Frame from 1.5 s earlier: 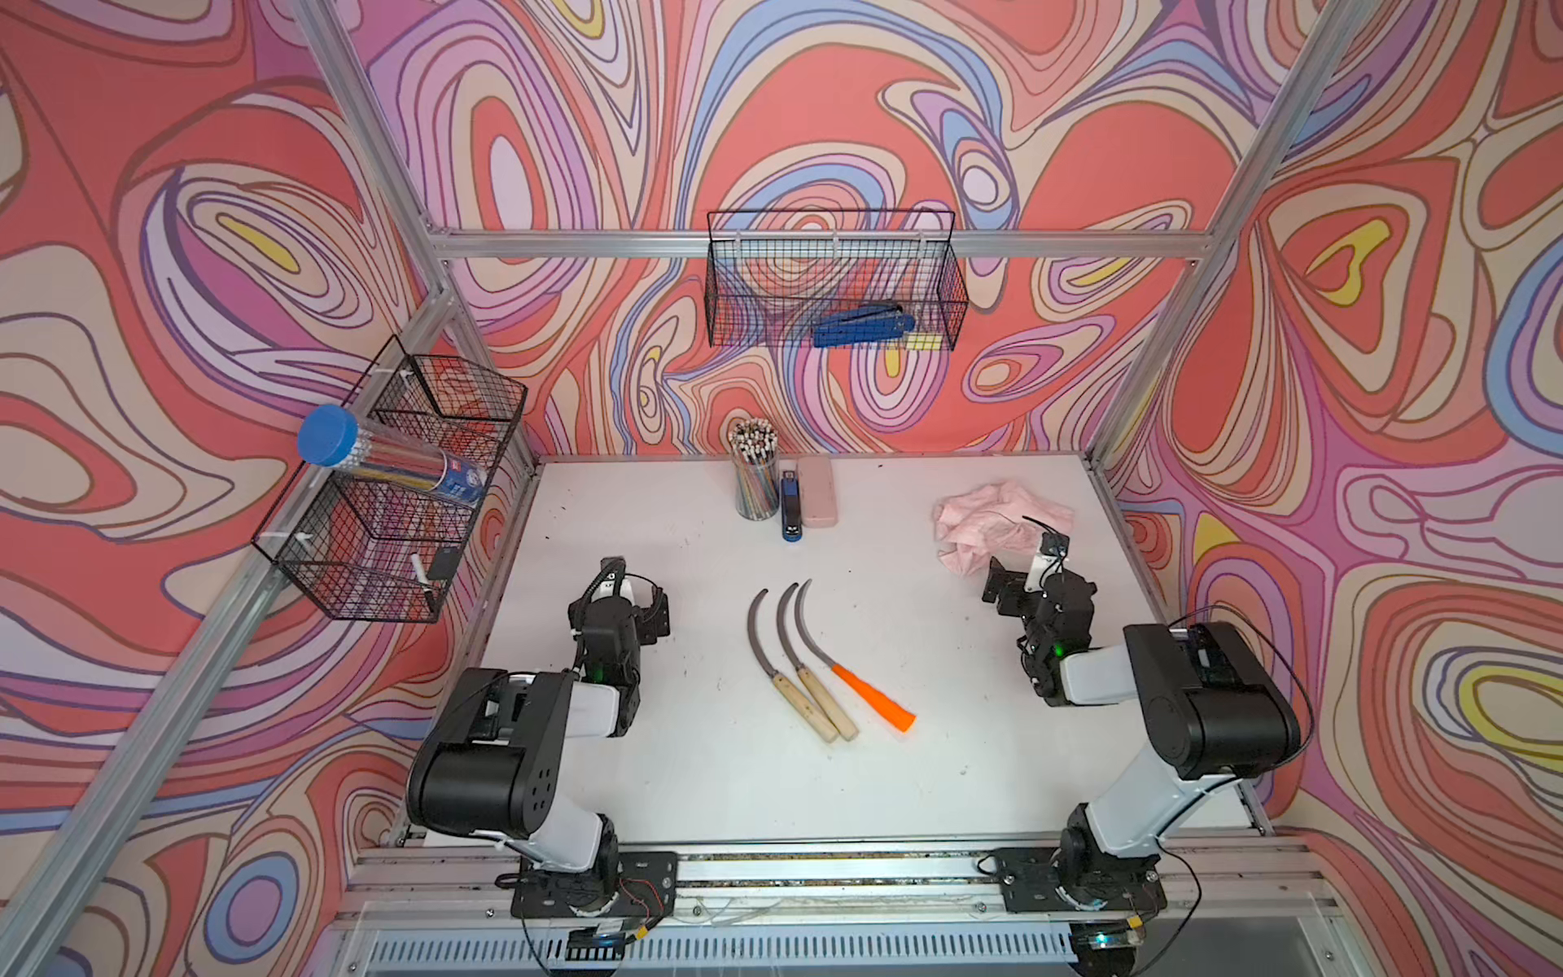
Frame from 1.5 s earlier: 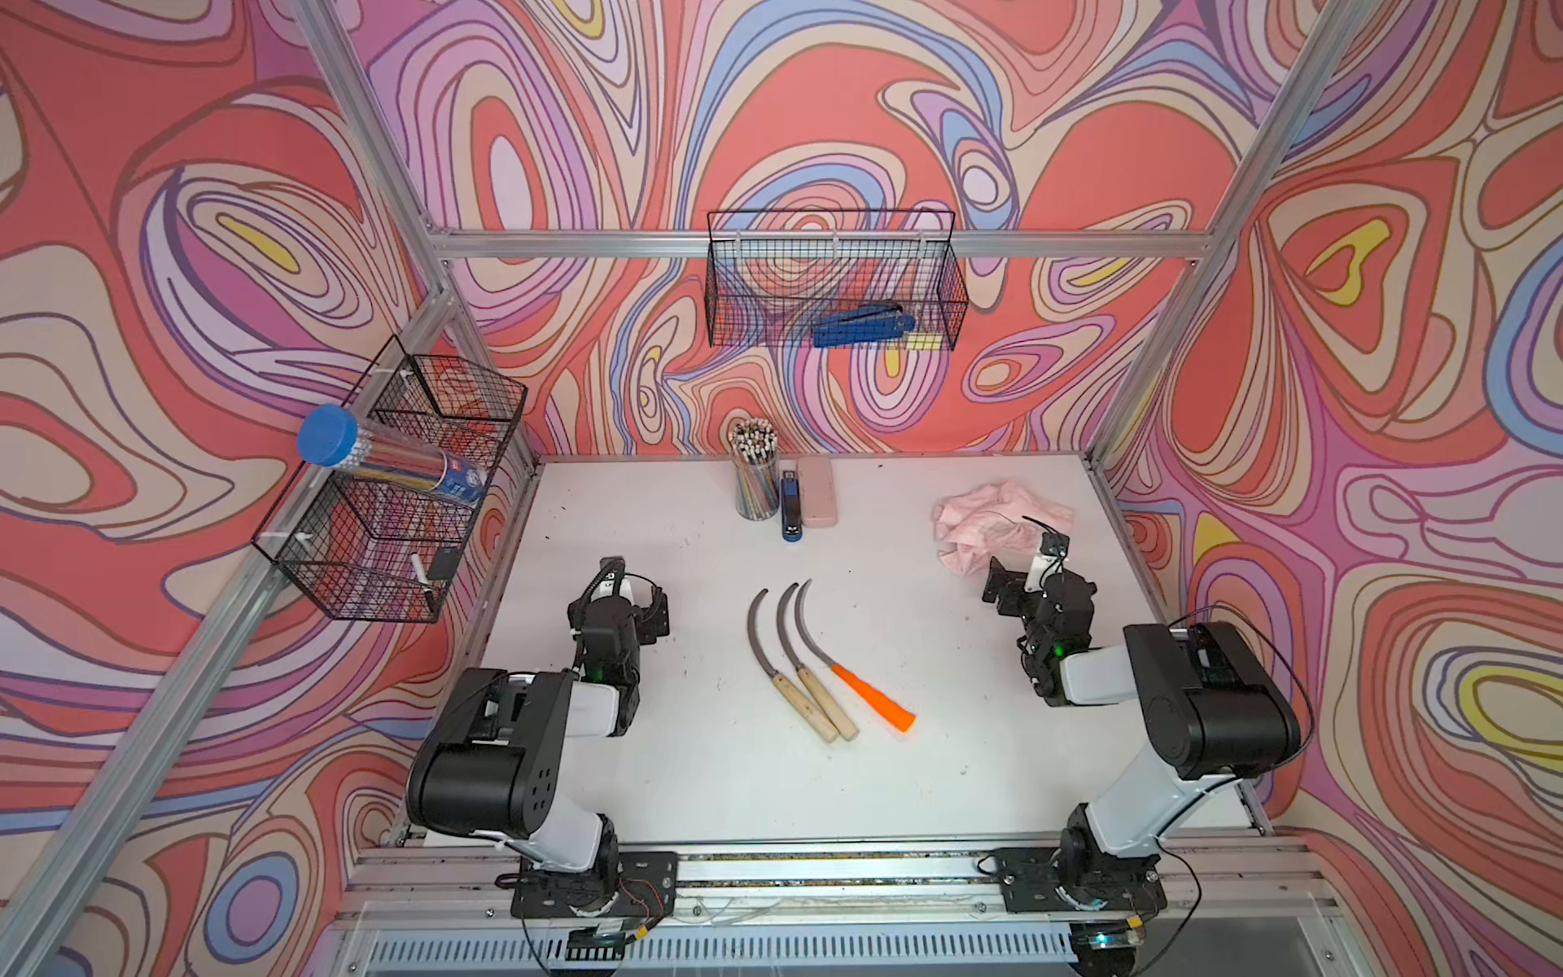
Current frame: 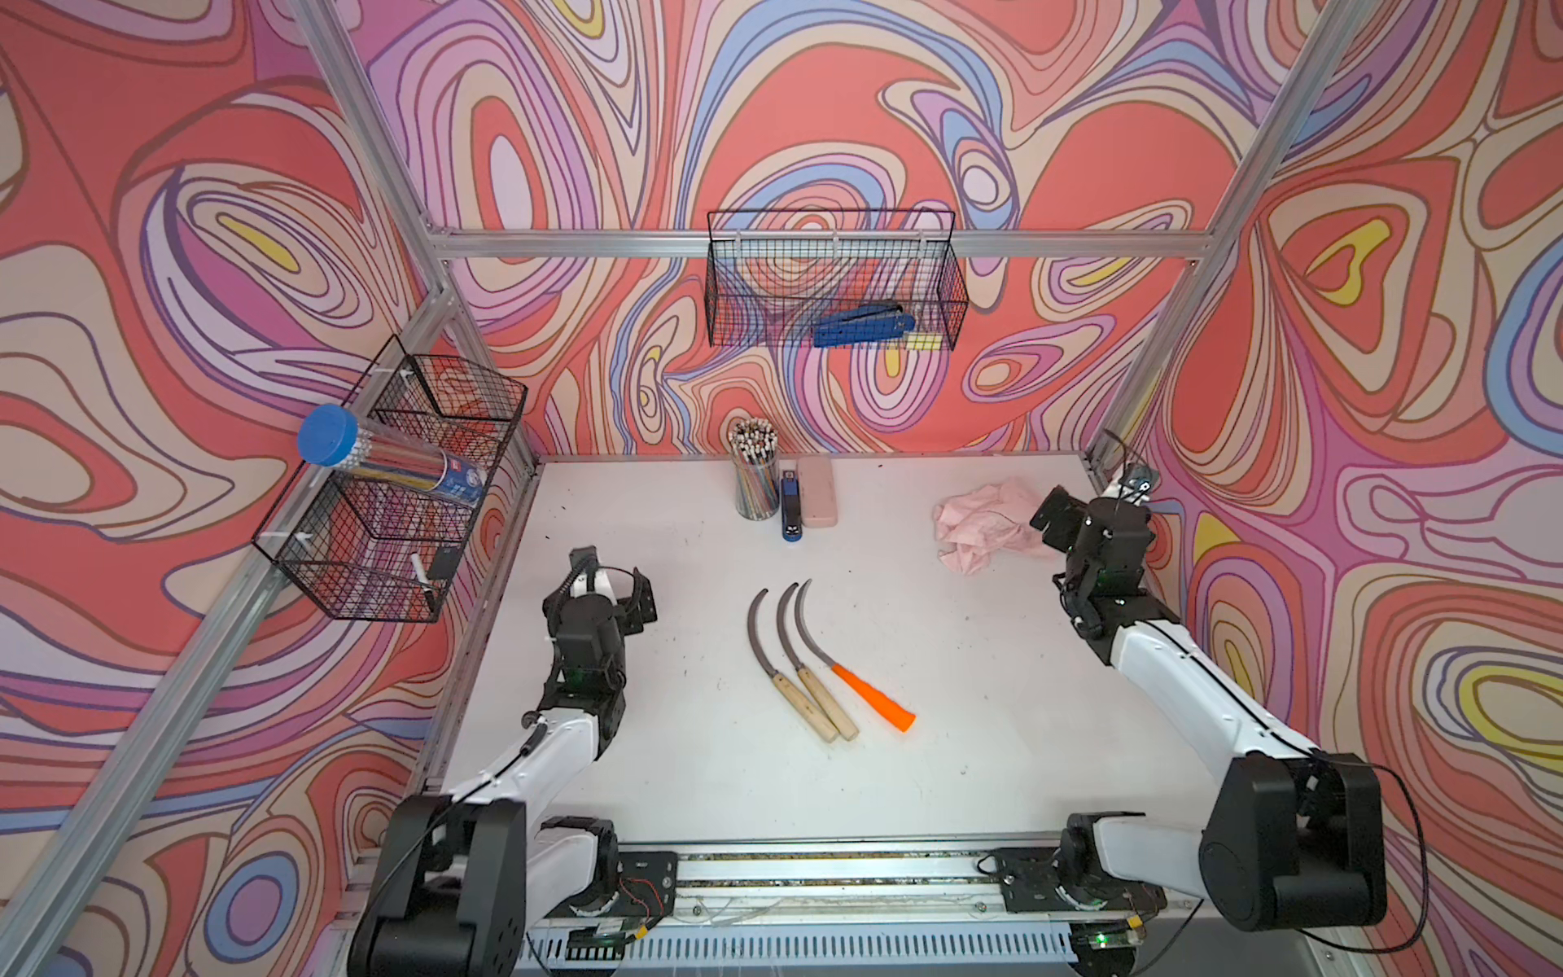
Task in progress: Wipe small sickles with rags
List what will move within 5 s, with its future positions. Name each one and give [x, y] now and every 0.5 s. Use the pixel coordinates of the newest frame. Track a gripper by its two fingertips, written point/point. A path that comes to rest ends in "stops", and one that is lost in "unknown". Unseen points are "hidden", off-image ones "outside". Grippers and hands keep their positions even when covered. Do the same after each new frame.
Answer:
robot's left gripper: [572, 584]/[635, 574] [523, 602]/[589, 571] [552, 646]/[597, 612] [640, 705]/[699, 677] [749, 719]/[815, 702] [771, 730]/[830, 718] [781, 733]/[836, 723] [765, 744]/[816, 734] [753, 745]/[798, 738] [743, 746]/[780, 742] [759, 740]/[784, 738]
robot's right gripper: [1054, 494]/[1115, 522] [1076, 540]/[1134, 577] [1047, 541]/[1105, 570] [1038, 540]/[1094, 565] stops

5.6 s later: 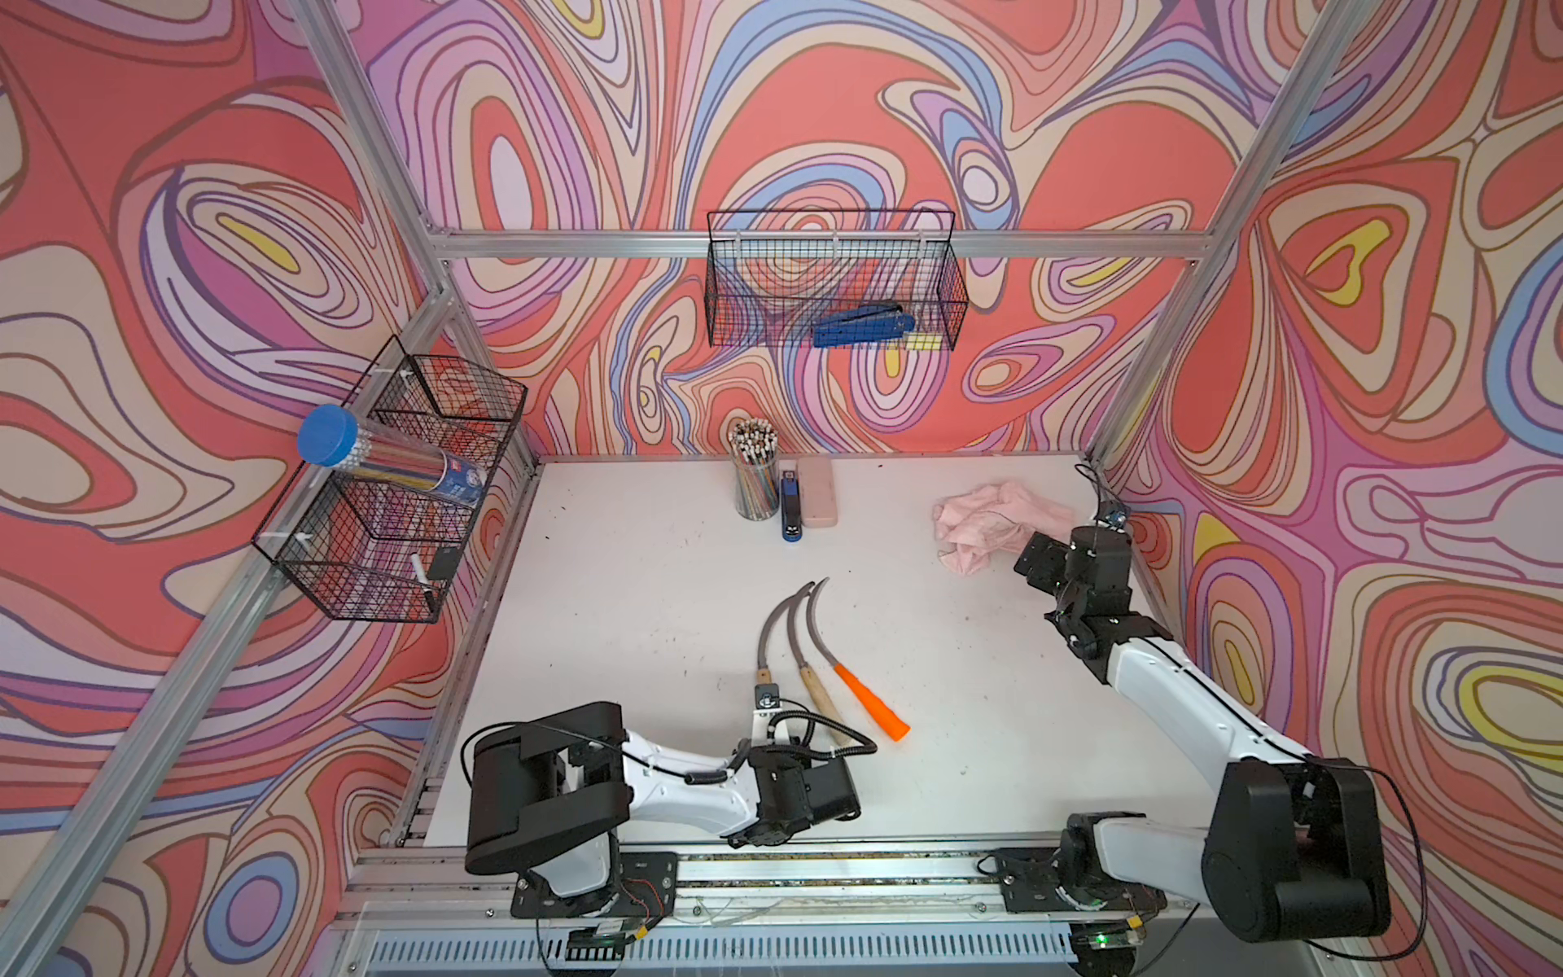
pink rag: [996, 525] [996, 525] [996, 525] [996, 525] [996, 525] [992, 529] [987, 531] [983, 535] [967, 523] [869, 520] [749, 581]
wooden-handled sickle: [767, 664] [767, 664] [763, 662] [752, 657] [750, 652] [733, 650] [732, 645] [741, 640] stops
robot's left gripper: [763, 741]/[784, 739] [763, 741]/[781, 739] [761, 741]/[776, 739] [729, 695]/[744, 694] [723, 703]/[738, 704] [705, 707]/[720, 709] [705, 704]/[720, 705] [713, 699]/[728, 701] [725, 682]/[739, 684] stops
robot's right gripper: [1033, 540]/[1088, 564] [1033, 540]/[1088, 564] [1033, 540]/[1089, 564] [1006, 531]/[1062, 552] [993, 519]/[1047, 538] [980, 507]/[1032, 523] [948, 539]/[999, 549] [960, 541]/[979, 544] [980, 547]/[984, 547] [896, 509]/[901, 509] [783, 589]/[787, 587]

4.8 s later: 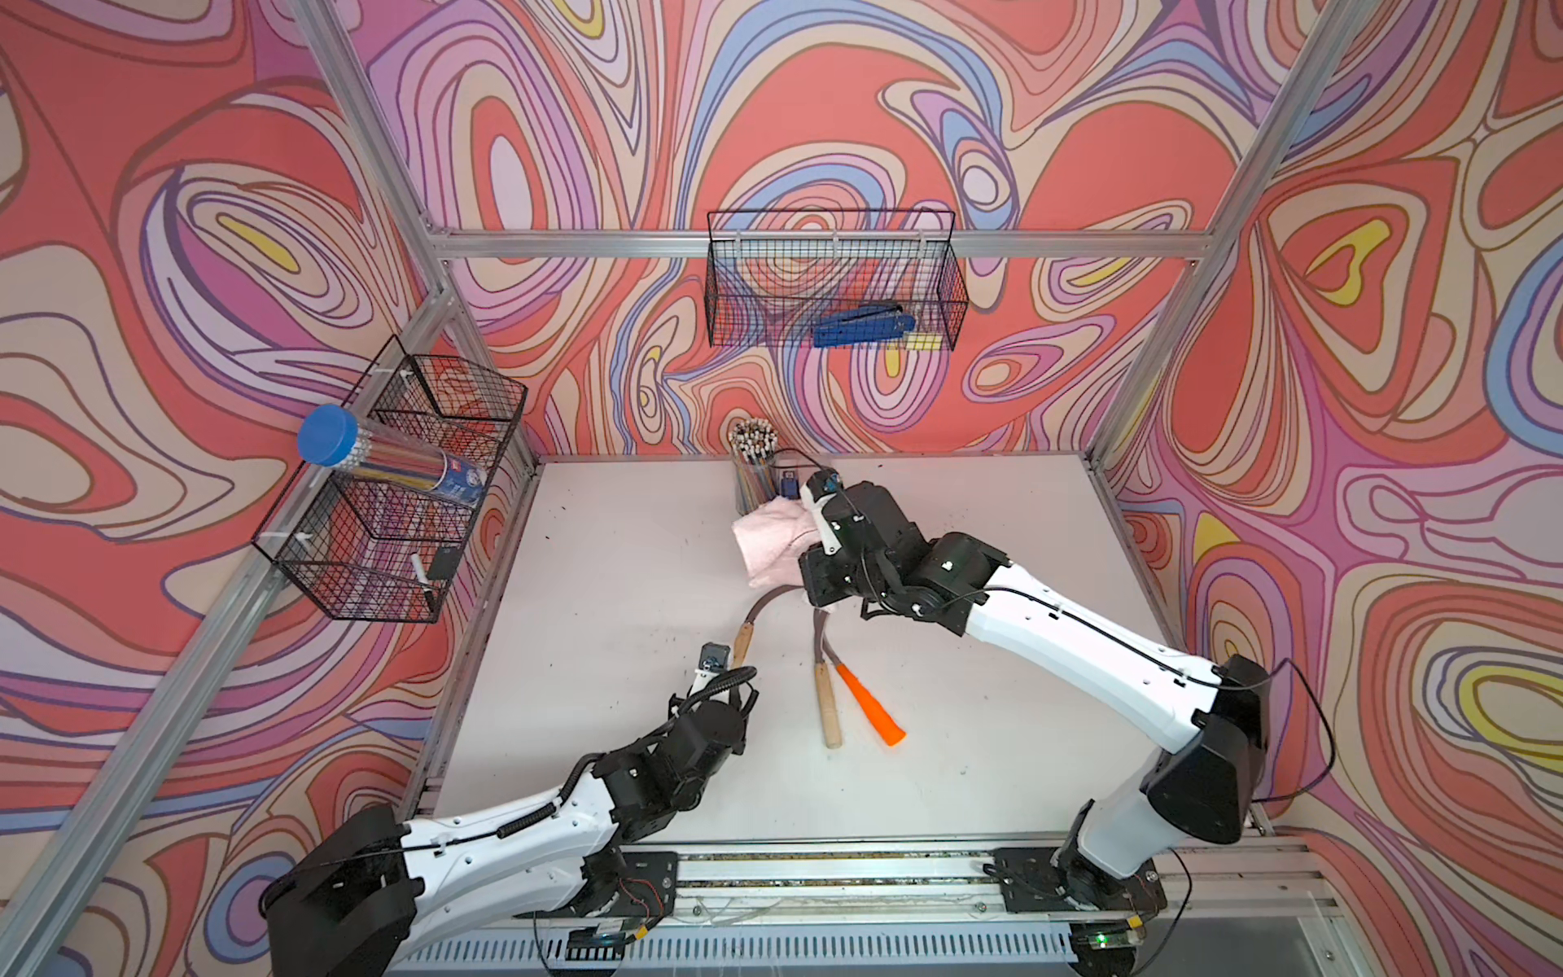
pink rag: [779, 542] [715, 625] [711, 642] [714, 639] [708, 643] [710, 637] [716, 627] [702, 641] stops
wooden-handled sickle: [750, 630] [747, 632] [740, 635] [732, 638] stops
robot's left gripper: [722, 676]/[736, 679] [726, 675]/[740, 679] [721, 668]/[735, 672] [707, 685]/[721, 688] [702, 684]/[716, 687] [707, 683]/[721, 686] [699, 671]/[714, 674] stops
robot's right gripper: [806, 559]/[811, 558] [736, 628]/[741, 626] [724, 663]/[728, 661] [751, 625]/[756, 624] [709, 669]/[713, 667] [728, 658]/[732, 657] [726, 654]/[730, 653] [708, 680]/[712, 678] [724, 663]/[728, 662] [712, 680]/[715, 678] [721, 665]/[725, 663]

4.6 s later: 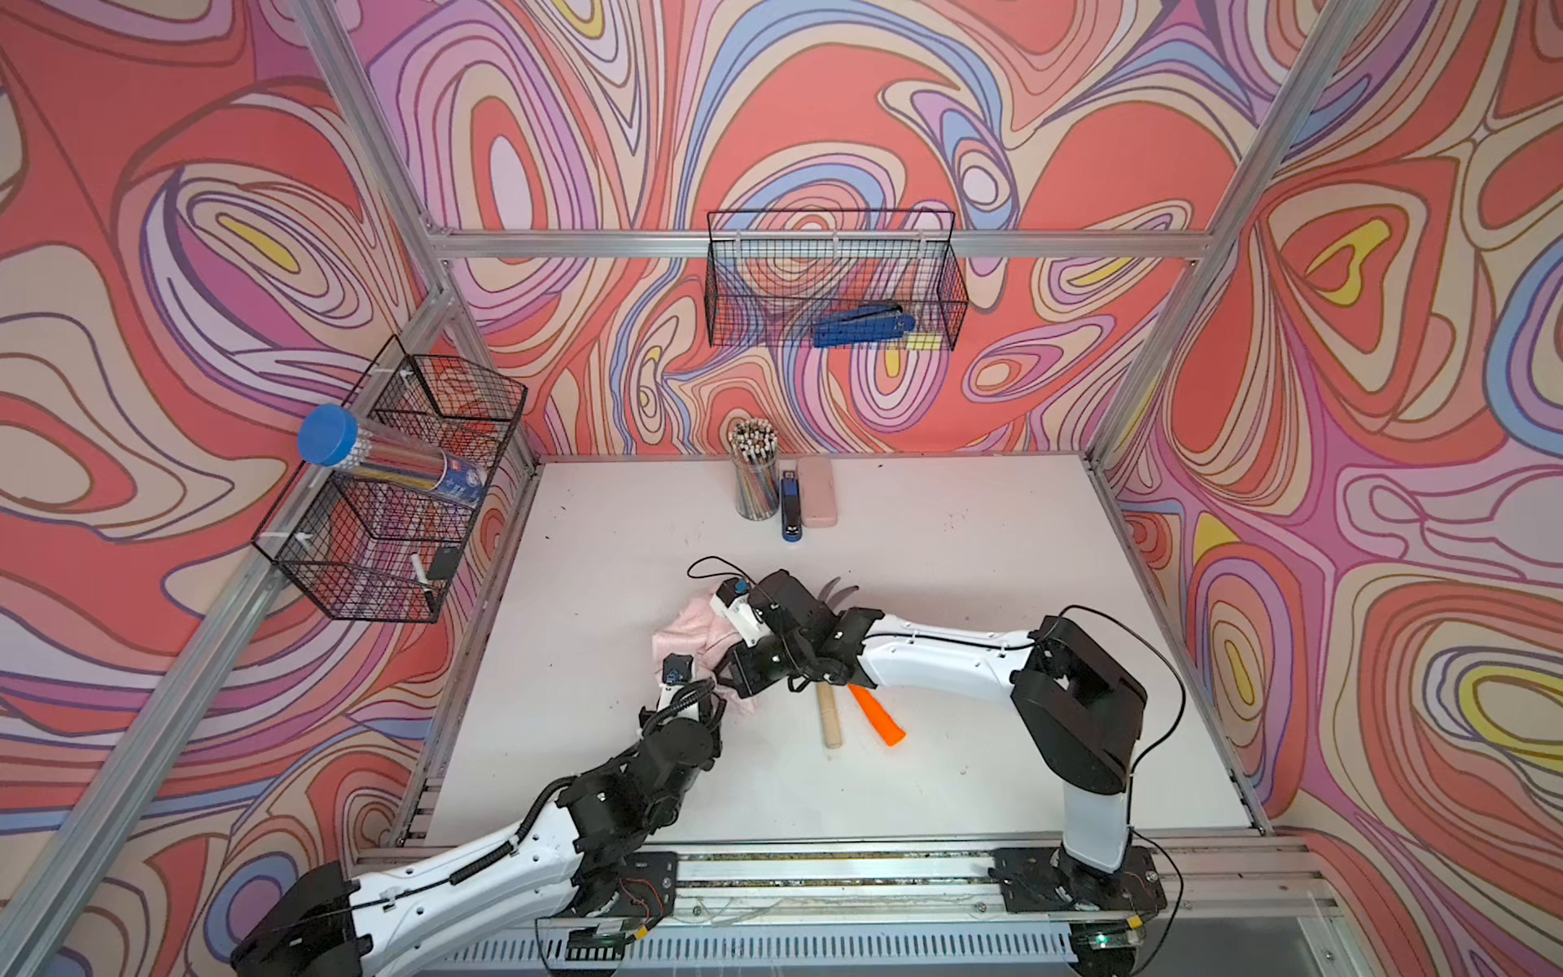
pink rag: [701, 645] [700, 645] [699, 645] [705, 627] [716, 599] [728, 531] [688, 534] [697, 577] [707, 584] [712, 582] [746, 569]
robot's right gripper: [712, 679]/[715, 677] [737, 651]/[741, 650] [714, 672]/[718, 670] [714, 678]/[717, 675] [713, 640]/[717, 639] [745, 540]/[750, 538] [684, 551]/[688, 549] [720, 602]/[723, 601] [730, 599]/[734, 598] [725, 607]/[729, 606] [793, 580]/[797, 580]

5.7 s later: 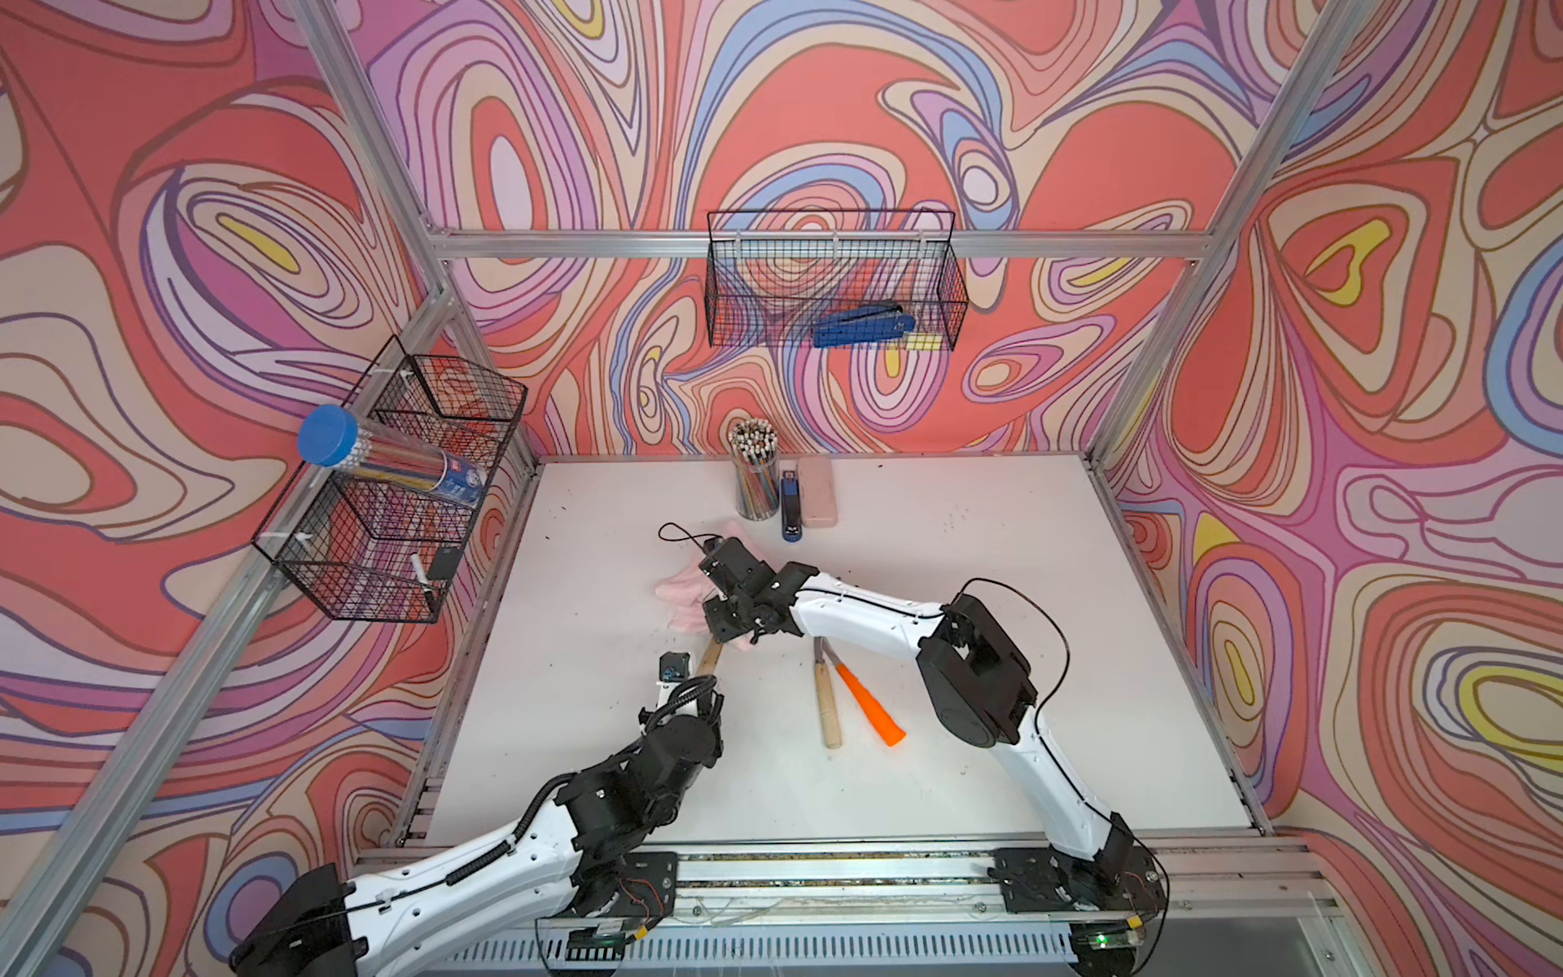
pink rag: [699, 584] [699, 594] [705, 588] [711, 583] [719, 585] [727, 591] [712, 595] [719, 579] [738, 561] [732, 561] [693, 576]
robot's right gripper: [721, 616]/[725, 614] [719, 617]/[723, 616] [797, 582]/[802, 582] [754, 603]/[759, 602] [719, 620]/[723, 619] [755, 605]/[759, 604] [726, 620]/[729, 619] [723, 605]/[727, 603] [796, 565]/[800, 564] [763, 571]/[767, 570] [715, 612]/[719, 611]

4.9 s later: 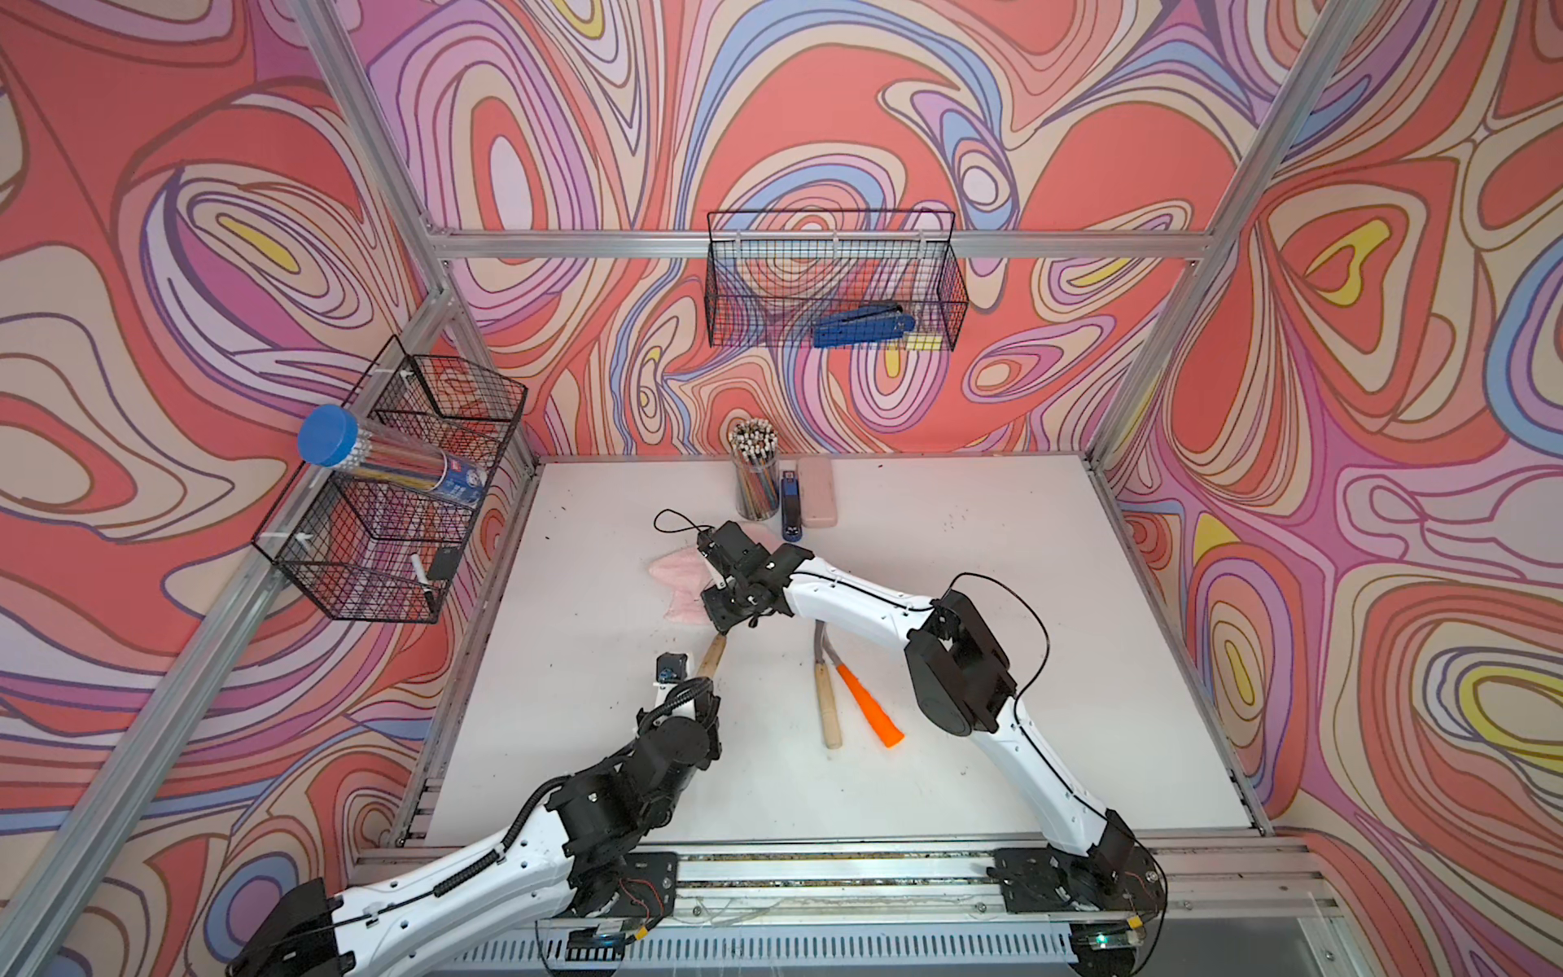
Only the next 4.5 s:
pink rag: [694, 574] [703, 581] [747, 569] [686, 601] [718, 586] [751, 572] [824, 495] [821, 601] [773, 623] [748, 602]
wooden-handled sickle: [725, 630] [726, 633] [728, 633] [728, 635] [728, 632] [728, 628] [728, 620] [753, 626] [740, 600] [743, 604]
robot's left gripper: [695, 681]/[709, 683] [695, 681]/[709, 682] [694, 681]/[708, 682] [696, 682]/[710, 684] [696, 680]/[710, 682] [695, 680]/[709, 681] [692, 664]/[706, 663] [712, 663]/[724, 660] [685, 627]/[694, 619] [696, 648]/[704, 640]
robot's right gripper: [718, 609]/[722, 607] [728, 609]/[732, 607] [785, 585]/[789, 584] [714, 622]/[718, 620] [742, 599]/[746, 598] [791, 578]/[795, 577] [833, 492]/[838, 492] [847, 616]/[852, 615] [774, 648]/[779, 646] [768, 583]/[773, 582]

